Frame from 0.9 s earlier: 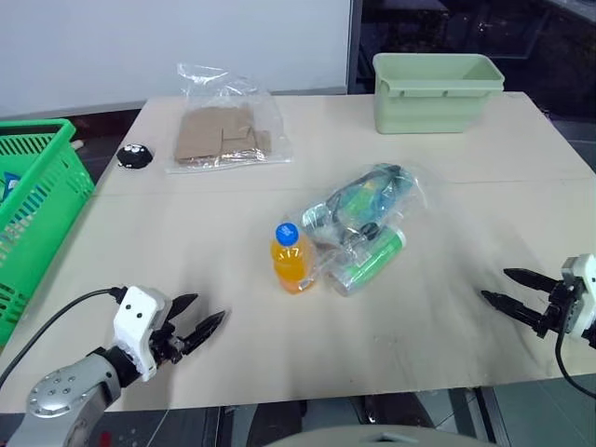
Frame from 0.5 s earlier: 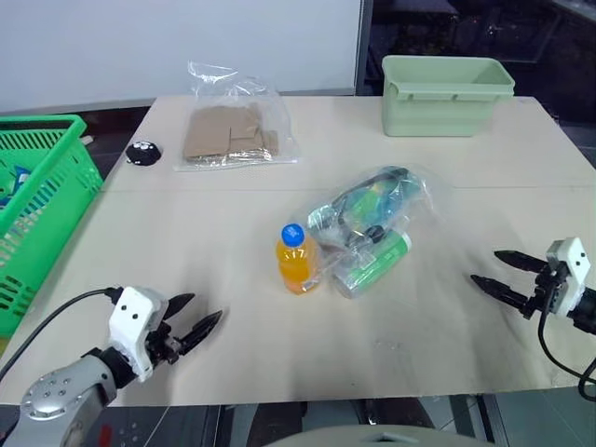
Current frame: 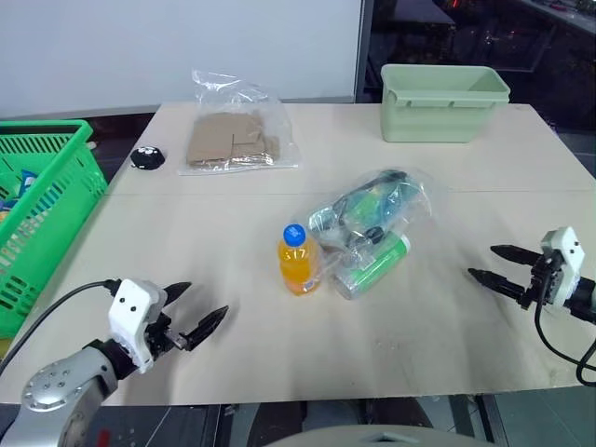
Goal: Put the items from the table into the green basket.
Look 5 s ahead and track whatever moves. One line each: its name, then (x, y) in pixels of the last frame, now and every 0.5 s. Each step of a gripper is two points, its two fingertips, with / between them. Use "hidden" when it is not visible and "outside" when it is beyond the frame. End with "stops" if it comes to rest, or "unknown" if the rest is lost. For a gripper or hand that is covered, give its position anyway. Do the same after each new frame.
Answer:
clear plastic bag of assorted items: (368, 216) (365, 216) (361, 216) (359, 215) (456, 138) (521, 183) (512, 203) (502, 224) (513, 234) (514, 235) (508, 232)
orange drink bottle with blue cap: (299, 261) (300, 261) (301, 261) (302, 262) (308, 262) (285, 266) (287, 267) (289, 267) (303, 264) (304, 263) (253, 243)
green-labelled plastic canister: (372, 264) (372, 265) (373, 266) (373, 266) (379, 267) (358, 265) (358, 267) (359, 268) (371, 269) (373, 269) (367, 268)
left gripper: (192, 283)/(228, 305) (205, 261)/(237, 293) (218, 239)/(246, 281) (227, 220)/(252, 270) (247, 185)/(272, 240) (298, 168)/(320, 211) (254, 186)/(281, 226) (211, 205)/(242, 241) (231, 234)/(263, 266) (268, 245)/(297, 274) (246, 224)/(273, 251)
right gripper: (490, 248)/(468, 270) (458, 228)/(444, 244) (426, 208)/(420, 218) (400, 192)/(400, 197) (499, 99)/(499, 105) outside outside (443, 214)/(431, 250) (439, 230)/(438, 272) (444, 234)/(445, 280) (444, 226)/(441, 270)

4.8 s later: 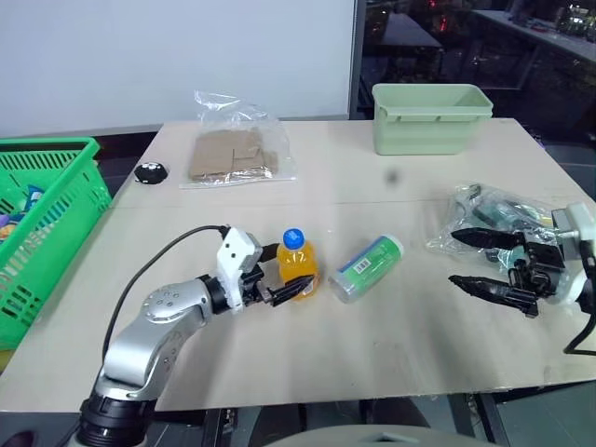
clear plastic bag of assorted items: (507, 231) (511, 235) (515, 238) (520, 247) (521, 253) (517, 244) (509, 232) (497, 225) (489, 222) (492, 223) (508, 240)
orange drink bottle with blue cap: (297, 264) (188, 210) (79, 156) (7, 151) hidden hidden hidden hidden hidden hidden hidden
green-labelled plastic canister: (366, 268) (368, 269) (370, 270) (379, 271) (386, 273) (378, 271) (366, 268) (354, 266) (319, 244) (241, 200) (127, 185)
left gripper: (288, 245)/(315, 276) (184, 194)/(211, 213) (79, 142)/(106, 151) (8, 138)/(27, 144) (10, 151)/(40, 152) (187, 185)/(219, 201) (327, 235)/(349, 265) (338, 255)/(359, 284) (302, 242)/(325, 264) (226, 205)/(251, 217) (114, 190)/(149, 200)
right gripper: (451, 234)/(448, 277) (434, 213)/(431, 258) (418, 193)/(414, 238) (403, 182)/(399, 227) (404, 183)/(398, 226) (428, 201)/(420, 241) (467, 246)/(455, 284) (486, 269)/(471, 308) (474, 255)/(460, 296) (444, 216)/(434, 262) (412, 182)/(403, 228)

